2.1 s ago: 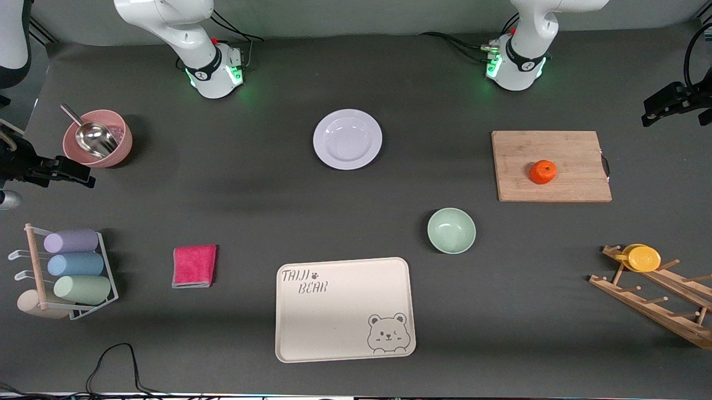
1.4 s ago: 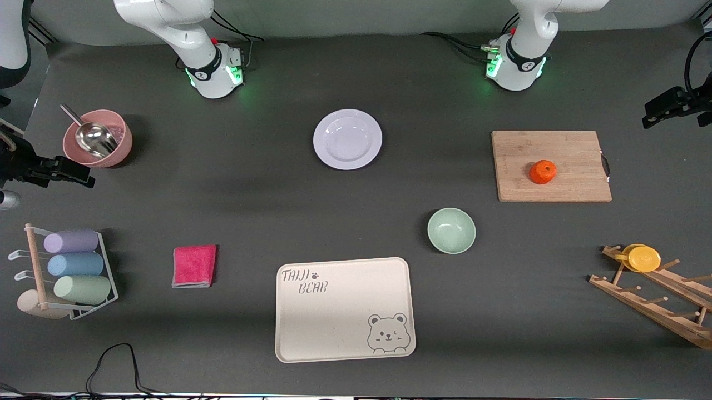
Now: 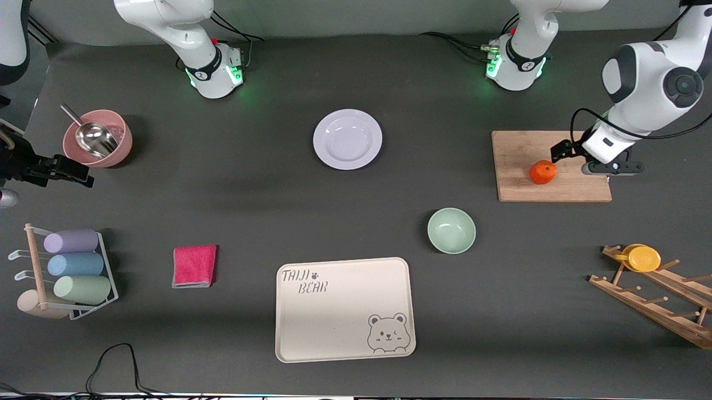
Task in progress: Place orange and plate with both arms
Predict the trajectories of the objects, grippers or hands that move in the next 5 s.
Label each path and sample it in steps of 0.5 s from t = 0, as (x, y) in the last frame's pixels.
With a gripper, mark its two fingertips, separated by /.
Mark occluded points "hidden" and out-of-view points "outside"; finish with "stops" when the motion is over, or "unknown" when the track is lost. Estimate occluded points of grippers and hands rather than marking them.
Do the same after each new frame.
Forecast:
orange: (543, 171) (543, 171) (543, 171) (542, 173) (541, 175) (510, 170) (422, 136) (369, 122) (351, 135) (349, 143) (350, 145)
robot's left gripper: (554, 160)/(586, 160) (543, 165)/(574, 165) (535, 169)/(564, 169) (533, 169)/(558, 170) (536, 171)/(558, 172) (506, 168)/(529, 167) (407, 132)/(430, 128) (348, 115)/(370, 111) (337, 133)/(357, 129) (336, 139)/(356, 135) (333, 146)/(360, 140)
robot's right gripper: (48, 182)/(90, 183) (48, 183)/(90, 184) (55, 186)/(96, 187) (99, 178)/(136, 177) (159, 165)/(185, 162) (219, 162)/(232, 154) (247, 161)/(253, 149) (259, 163)/(263, 151) (266, 165)/(269, 154) (273, 160)/(276, 149) (274, 158)/(277, 146)

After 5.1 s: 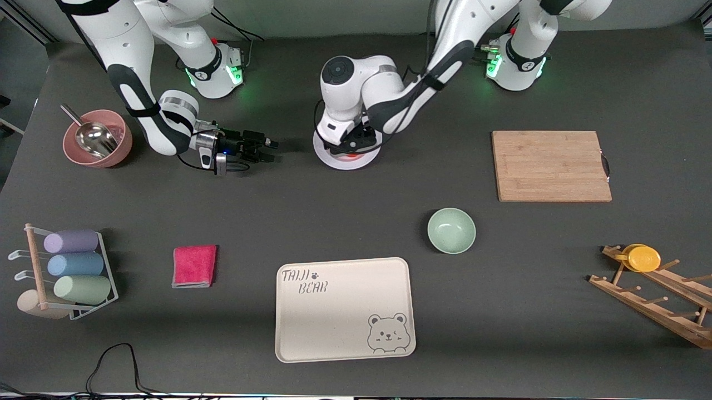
orange: (350, 146) (350, 146) (350, 146) (350, 146) (350, 146) (350, 146) (350, 146) (353, 145) (354, 150) (346, 153) (340, 180)
lavender plate: (347, 139) (347, 139) (347, 139) (347, 139) (347, 139) (347, 139) (347, 139) (349, 138) (351, 143) (343, 146) (337, 172)
robot's left gripper: (336, 150)/(363, 143) (386, 173)/(420, 164) (512, 194)/(552, 183) (614, 194)/(657, 183) (651, 167)/(700, 159) (640, 146)/(689, 139) (631, 145)/(678, 140) (634, 148)/(681, 144) stops
robot's right gripper: (274, 158)/(278, 146) (282, 154)/(283, 149) (283, 153)/(285, 148) (298, 151)/(300, 147) (309, 150)/(311, 146) (313, 149)/(315, 145) (320, 146)/(322, 141) (323, 143)/(324, 142) (325, 146)/(325, 145) (317, 148)/(318, 148) (305, 161)/(305, 161)

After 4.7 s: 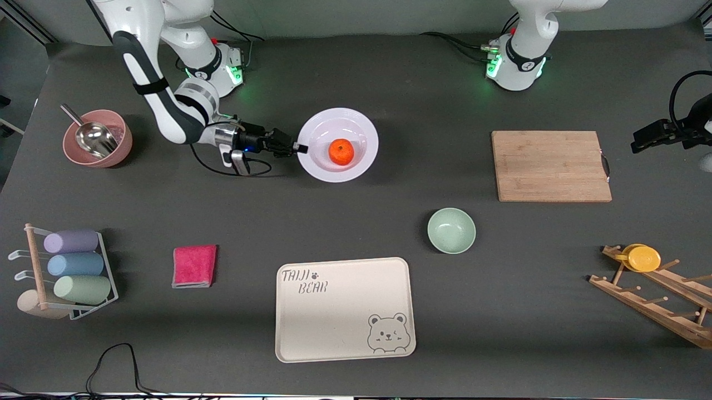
orange: (340, 152) (340, 197) (340, 241) (342, 283) (344, 313) stops
lavender plate: (337, 144) (336, 189) (337, 233) (338, 274) (340, 304) stops
robot's right gripper: (309, 150)/(309, 150) (302, 180)/(302, 179) (305, 253)/(305, 252) (307, 294)/(307, 294) (308, 309)/(309, 309) (312, 307)/(313, 307) (312, 306)/(314, 305) (300, 308)/(304, 307) (287, 303)/(292, 304) (244, 280)/(256, 278) (153, 235)/(185, 229)

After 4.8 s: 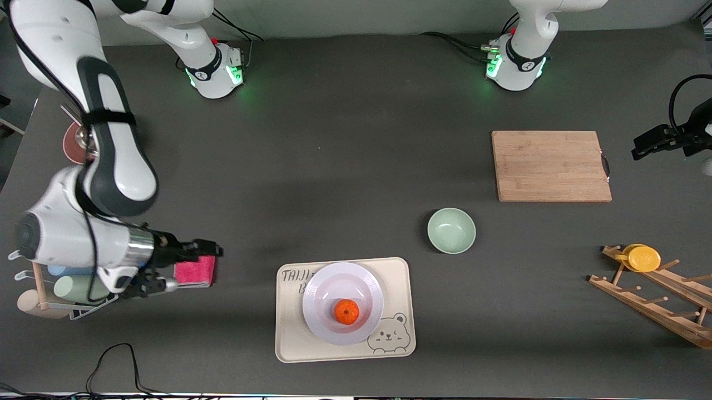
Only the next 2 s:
robot's right gripper: (201, 258)/(222, 254) (113, 212)/(150, 209) (70, 190)/(110, 192) (50, 182)/(90, 184) (50, 178)/(91, 180)

